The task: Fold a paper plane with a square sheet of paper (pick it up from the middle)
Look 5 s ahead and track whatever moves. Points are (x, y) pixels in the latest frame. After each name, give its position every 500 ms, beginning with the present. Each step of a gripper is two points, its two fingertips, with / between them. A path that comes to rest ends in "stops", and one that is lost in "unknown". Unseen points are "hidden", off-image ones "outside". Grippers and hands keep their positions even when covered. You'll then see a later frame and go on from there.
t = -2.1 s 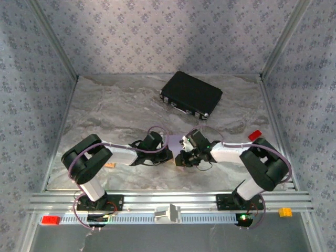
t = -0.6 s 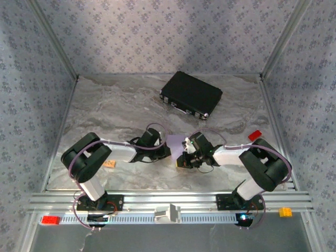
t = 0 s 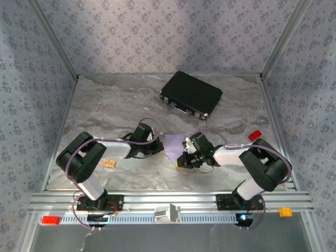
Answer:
robot's left gripper: (163, 148)/(163, 148) (169, 154)/(169, 154) (170, 154)/(170, 154) (170, 154)/(170, 154) (170, 154)/(170, 154) (170, 154)/(170, 154) (171, 154)/(171, 154) (171, 154)/(171, 154) (170, 154)/(171, 153) (173, 152)/(174, 152) (168, 152)/(169, 152)
robot's right gripper: (177, 165)/(177, 165) (177, 165)/(177, 165) (175, 161)/(175, 161) (173, 160)/(173, 160) (181, 169)/(181, 169) (185, 171)/(185, 171) (182, 167)/(183, 167) (186, 167)/(187, 167) (183, 165)/(183, 165) stops

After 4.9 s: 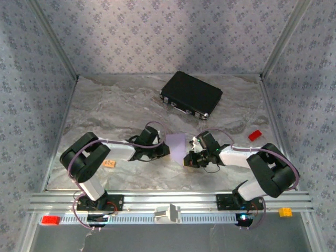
robot's left gripper: (168, 153)/(169, 152) (164, 149)/(165, 148) (157, 147)/(164, 144) (155, 147)/(163, 144) (155, 147)/(162, 144) (155, 148)/(162, 145) (155, 149)/(162, 145) (166, 142)/(171, 140) (172, 143)/(174, 142) stops
robot's right gripper: (184, 164)/(184, 164) (183, 163)/(184, 163) (185, 150)/(190, 151) (183, 152)/(186, 153) (183, 153)/(186, 154) (184, 154)/(187, 154) (183, 153)/(186, 154) (184, 153)/(186, 154) stops

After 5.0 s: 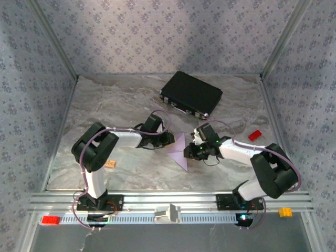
robot's left gripper: (172, 143)/(174, 142) (172, 143)/(174, 142) (172, 143)/(174, 142) (172, 143)/(174, 142) (172, 143)/(174, 142) (172, 143)/(174, 142) (172, 143)/(174, 142) (172, 143)/(174, 142) (165, 140)/(173, 136) (165, 144)/(172, 139) (172, 141)/(173, 140)
robot's right gripper: (184, 155)/(187, 156) (184, 156)/(187, 156) (182, 149)/(186, 149) (179, 150)/(184, 150) (181, 153)/(184, 153) (181, 155)/(185, 155) (181, 157)/(184, 158) (181, 156)/(184, 157) (183, 155)/(183, 155) (185, 152)/(185, 152) (185, 152)/(186, 152)

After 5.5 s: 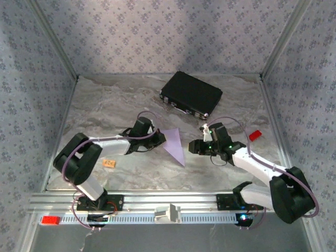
robot's right gripper: (189, 147)/(194, 148) (178, 154)/(185, 148) (175, 159)/(181, 152) (175, 156)/(179, 152) (175, 154)/(177, 152) (176, 153)/(177, 152) (177, 153)/(177, 153) (178, 152)/(178, 152) stops

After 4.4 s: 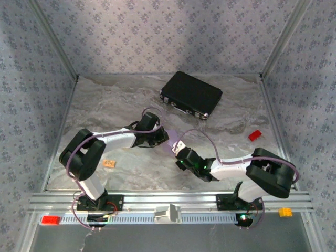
robot's left gripper: (167, 139)/(168, 139) (168, 139)/(168, 139) (165, 140)/(170, 137) (158, 137)/(164, 133) (158, 137)/(164, 134) (162, 137)/(164, 136) (166, 139)/(168, 138) (168, 140)/(170, 139) (168, 142)/(170, 141) stops

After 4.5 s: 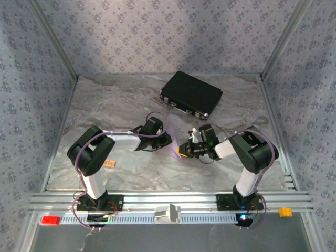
robot's right gripper: (177, 152)/(177, 152) (177, 152)/(177, 152) (177, 152)/(177, 152) (177, 151)/(178, 152) (178, 153)/(180, 154) (180, 154)/(181, 154) (180, 155)/(182, 155) (181, 155)/(182, 156) (182, 157)/(183, 157) stops

